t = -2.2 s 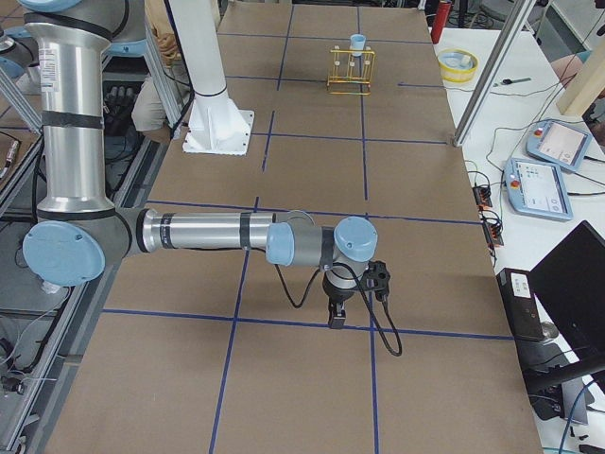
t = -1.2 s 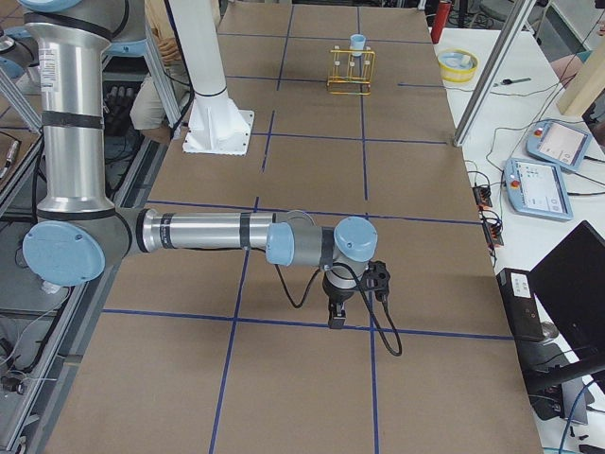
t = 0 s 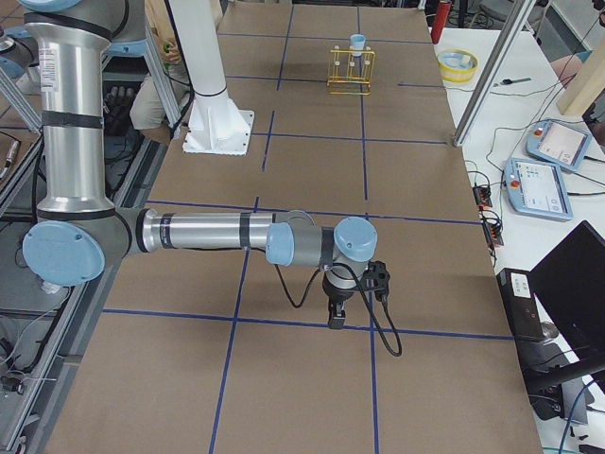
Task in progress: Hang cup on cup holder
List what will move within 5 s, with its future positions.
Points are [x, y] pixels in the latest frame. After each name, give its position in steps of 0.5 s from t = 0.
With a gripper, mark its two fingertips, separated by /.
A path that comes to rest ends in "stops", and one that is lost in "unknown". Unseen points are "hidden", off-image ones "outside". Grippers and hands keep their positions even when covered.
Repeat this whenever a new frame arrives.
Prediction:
robot's left gripper: outside/[348, 1] [357, 5]/[354, 13] [359, 18]/[357, 25] [355, 23]/[354, 32] [349, 30]/[346, 40] [349, 33]/[346, 43] [345, 40]/[343, 50] [347, 42]/[346, 51] [346, 44]/[345, 53] [347, 42]/[347, 51] [351, 44]/[351, 53]

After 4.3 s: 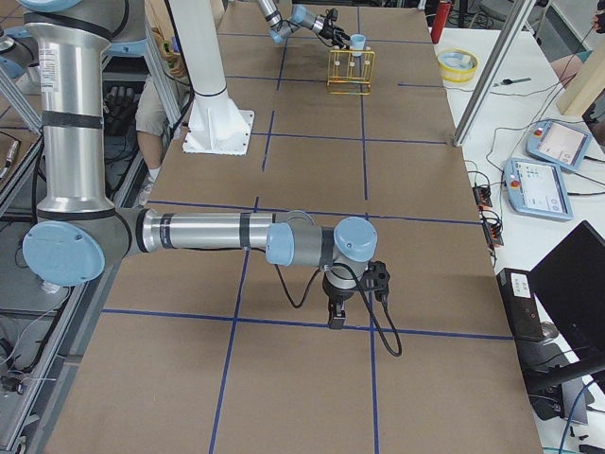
light blue cup: [357, 44] [357, 44] [357, 44] [358, 43] [362, 36] [367, 30] [365, 23] [362, 15] [357, 9] [347, 10] [336, 19]
robot's left gripper: [347, 42]/[346, 51] [349, 44]/[349, 53] [352, 44]/[353, 53] [354, 42]/[355, 50] [356, 43]/[357, 50] [366, 29]/[365, 39] [370, 11]/[368, 25] [367, 5]/[364, 19] [358, 6]/[357, 17] [345, 11]/[344, 17] [333, 23]/[332, 25]

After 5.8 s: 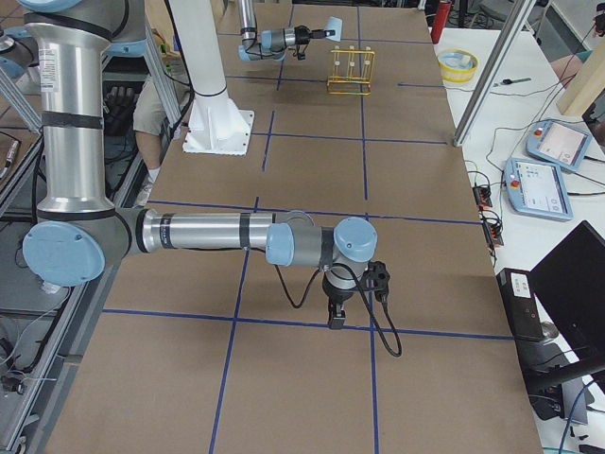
light blue cup: [334, 29] [335, 32] [336, 35] [336, 38] [336, 40] [336, 42] [336, 42] [336, 42] [336, 49] [337, 55] [337, 56]
robot's left gripper: [332, 35]/[331, 34] [333, 36]/[332, 35] [334, 42]/[333, 40] [334, 47]/[334, 45] [334, 48]/[334, 46] [334, 49]/[334, 46] [334, 49]/[334, 46] [334, 49]/[333, 46] [334, 50]/[333, 47] [334, 49]/[333, 46] [337, 36]/[336, 34]

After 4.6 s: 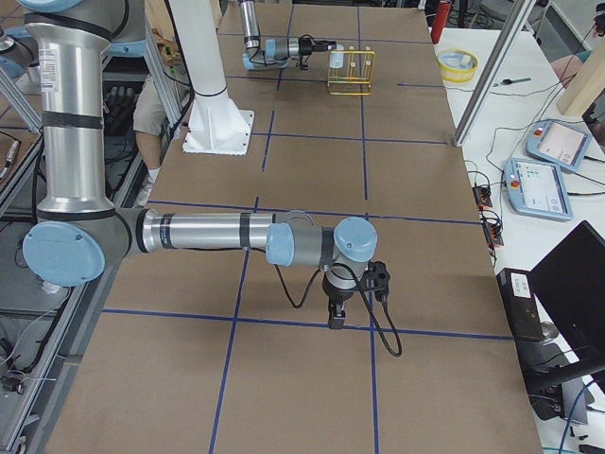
robot's left gripper: [334, 49]/[333, 45] [338, 34]/[337, 32] [344, 9]/[344, 16] outside/[348, 16] [361, 2]/[349, 18] [354, 7]/[345, 17] [343, 5]/[339, 13] [343, 4]/[340, 11] [345, 3]/[342, 9] [342, 3]/[339, 10] [340, 3]/[337, 10]

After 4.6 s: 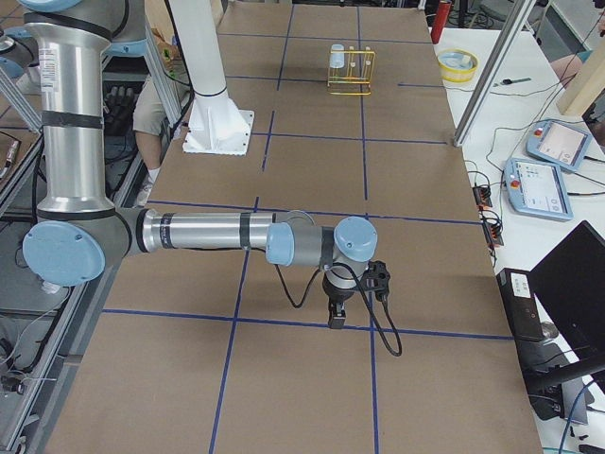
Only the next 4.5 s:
robot's left gripper: [341, 3]/[338, 10] [340, 4]/[337, 10] [341, 4]/[338, 10] [334, 3]/[331, 9] outside/[325, 5] outside stops

